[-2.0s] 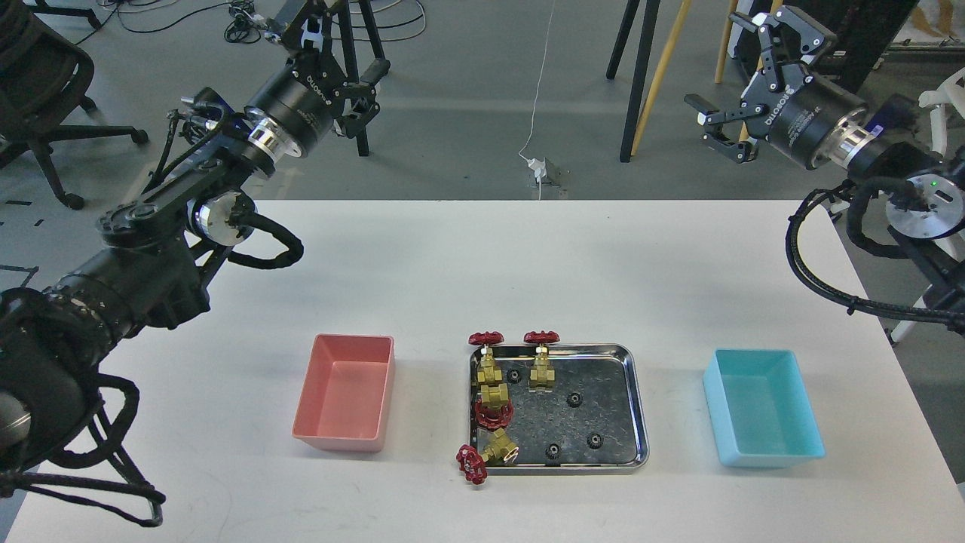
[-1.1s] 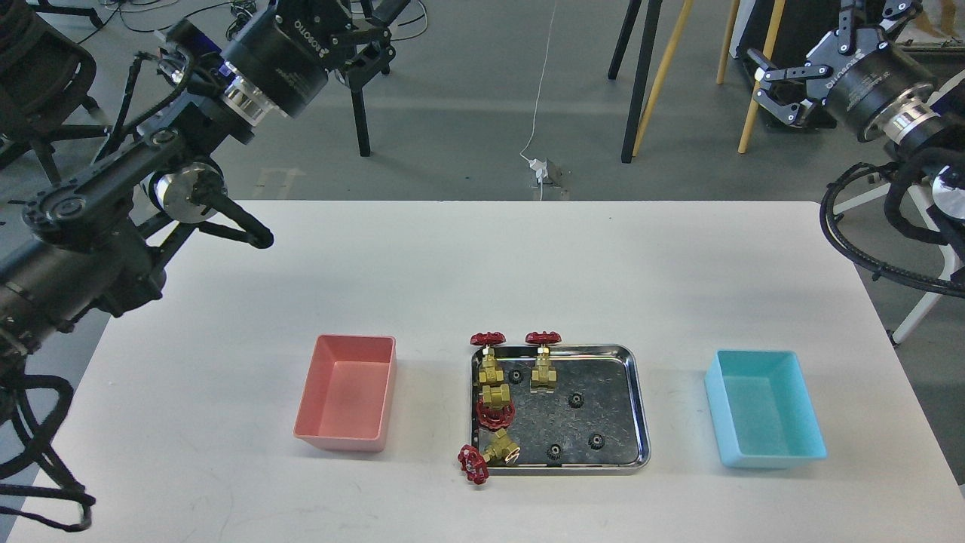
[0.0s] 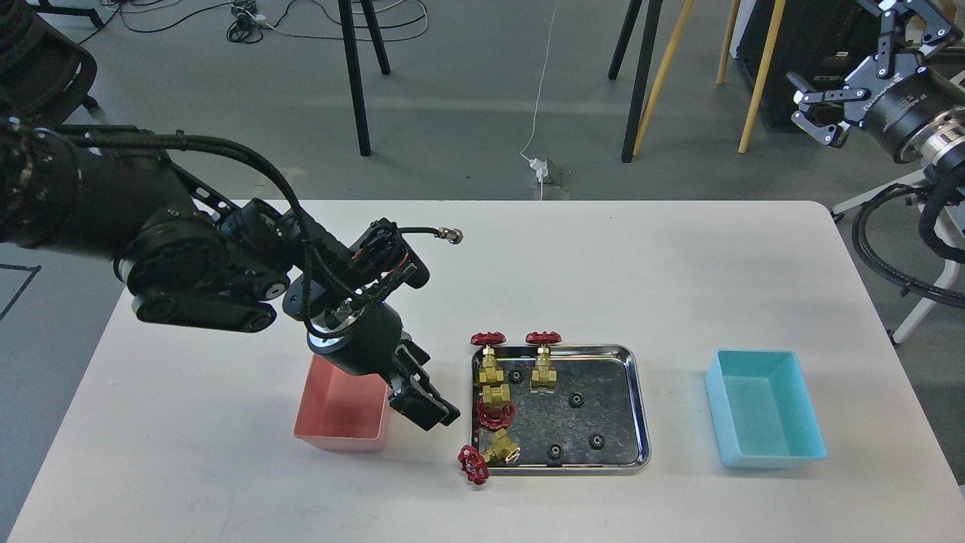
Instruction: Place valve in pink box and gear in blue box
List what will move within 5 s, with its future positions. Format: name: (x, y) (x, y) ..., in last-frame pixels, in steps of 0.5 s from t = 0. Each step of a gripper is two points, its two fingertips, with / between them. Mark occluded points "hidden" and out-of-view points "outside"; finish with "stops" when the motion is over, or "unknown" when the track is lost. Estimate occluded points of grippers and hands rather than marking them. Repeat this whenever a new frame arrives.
robot's left gripper: (444, 414)/(415, 364) (484, 397)/(452, 351) (498, 401)/(466, 357) (502, 416)/(471, 372) (493, 408)/(466, 371) (492, 414)/(468, 383) (489, 408)/(472, 387) (485, 407)/(471, 389) (482, 407)/(471, 393) (480, 404)/(472, 394) (474, 399)/(467, 390)
robot's right gripper: (852, 2)/(789, 72) outside/(802, 42) (868, 9)/(806, 76) (865, 21)/(805, 87) (862, 35)/(804, 99) (862, 38)/(804, 101) (862, 38)/(804, 102) (862, 40)/(804, 104) (861, 41)/(804, 105) (861, 46)/(804, 109) (864, 50)/(807, 112)

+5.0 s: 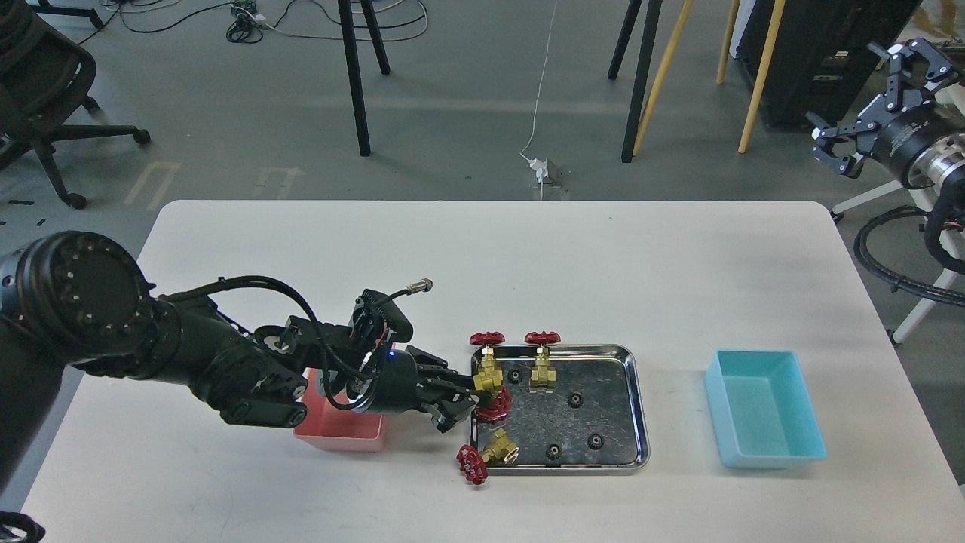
brass valve with red handwheel: (490, 397) (489, 398) (488, 398) (487, 394) (487, 388) (480, 374) (460, 347) (436, 338) (387, 333) (359, 360) (341, 363)
robot's left gripper: (474, 399)/(467, 390) (473, 401)/(465, 392) (474, 401)/(467, 392) (471, 396)/(464, 388) (470, 390)/(463, 382) (462, 379)/(454, 372) (445, 352)/(437, 345) (418, 342)/(410, 335) (369, 337)/(361, 331) (341, 361)/(334, 355) (325, 370)/(316, 363)
robot's right gripper: (864, 50)/(807, 112) (863, 50)/(807, 113) (863, 57)/(807, 119) (864, 53)/(807, 115) (863, 52)/(806, 114) (865, 16)/(803, 81) (853, 6)/(792, 73) outside/(788, 34) outside/(764, 39) outside/(764, 45) outside/(763, 50)

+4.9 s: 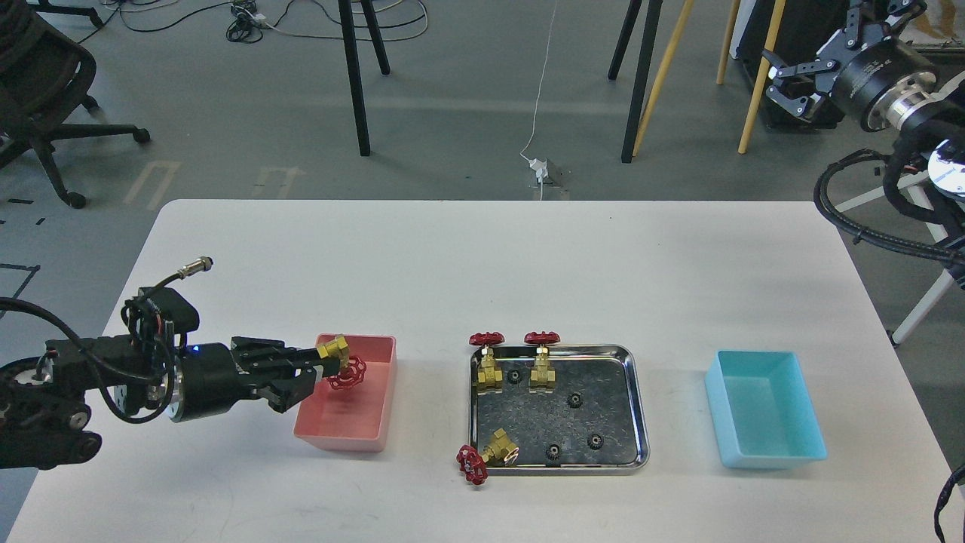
brass valve with red handwheel: (341, 362) (343, 369) (346, 397) (370, 392) stops
robot's left gripper: (325, 368)/(317, 362) (329, 378)/(318, 369) (332, 383)/(317, 370) (351, 339)/(325, 321) (370, 71)/(356, 104) outside/(476, 46) (465, 4)/(478, 75) (455, 21)/(468, 90) (448, 29)/(461, 96) (445, 40)/(459, 106) (448, 45)/(461, 111)
robot's right gripper: outside/(763, 49) outside/(761, 50) outside/(759, 56) outside/(746, 55) (592, 122)/(632, 158) (588, 346)/(638, 326) (577, 413)/(613, 388) (573, 435)/(603, 413) (568, 443)/(598, 421) (579, 442)/(602, 426) (588, 434)/(596, 429)

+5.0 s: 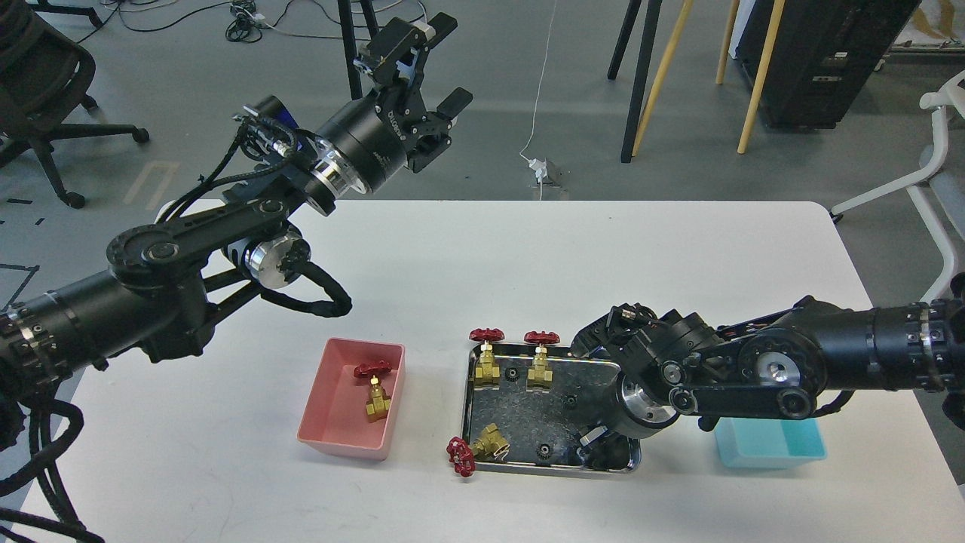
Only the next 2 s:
small black gear: hidden (663, 323) (735, 337) (749, 382) (761, 424)
robot's left gripper: (448, 45)/(461, 111) (450, 45)/(463, 111) (456, 59)/(469, 124) (469, 63)/(482, 128) (466, 63)/(479, 128)
robot's right gripper: (588, 433)/(596, 428) (603, 345)/(610, 342) (787, 373)/(797, 372) (781, 386)/(812, 383) (746, 337)/(791, 342)

